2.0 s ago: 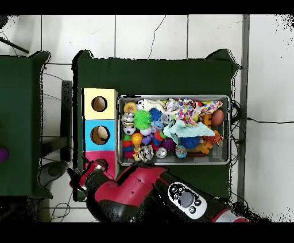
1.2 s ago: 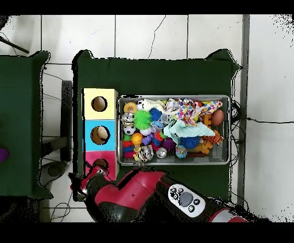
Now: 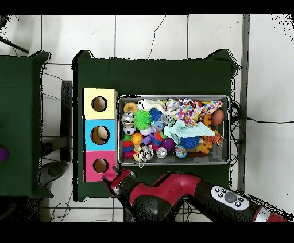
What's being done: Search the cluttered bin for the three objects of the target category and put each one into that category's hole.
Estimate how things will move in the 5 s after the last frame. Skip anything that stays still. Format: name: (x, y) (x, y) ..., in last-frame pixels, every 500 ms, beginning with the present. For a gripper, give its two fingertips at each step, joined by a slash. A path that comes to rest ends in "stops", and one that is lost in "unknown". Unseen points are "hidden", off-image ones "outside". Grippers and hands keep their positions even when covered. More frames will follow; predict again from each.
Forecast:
gripper: (106, 175)/(113, 168) (105, 174)/(112, 167) (102, 172)/(109, 165) (105, 171)/(111, 164) (112, 171)/(119, 164) (115, 167)/(123, 160) (118, 168)/(125, 161) (117, 161)/(123, 155) (115, 158)/(122, 152) (115, 154)/(122, 148) (115, 156)/(122, 150)

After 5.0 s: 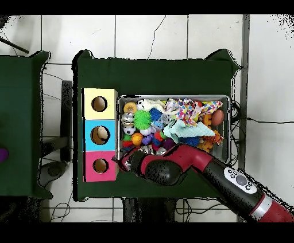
gripper: (115, 156)/(122, 150) (122, 159)/(128, 152) (130, 149)/(135, 141) (134, 142)/(138, 134) (137, 141)/(141, 134) (139, 145)/(142, 137) (141, 143)/(144, 135) (141, 139)/(144, 131) (145, 137)/(148, 130) (149, 140)/(152, 132) (154, 139)/(157, 132)

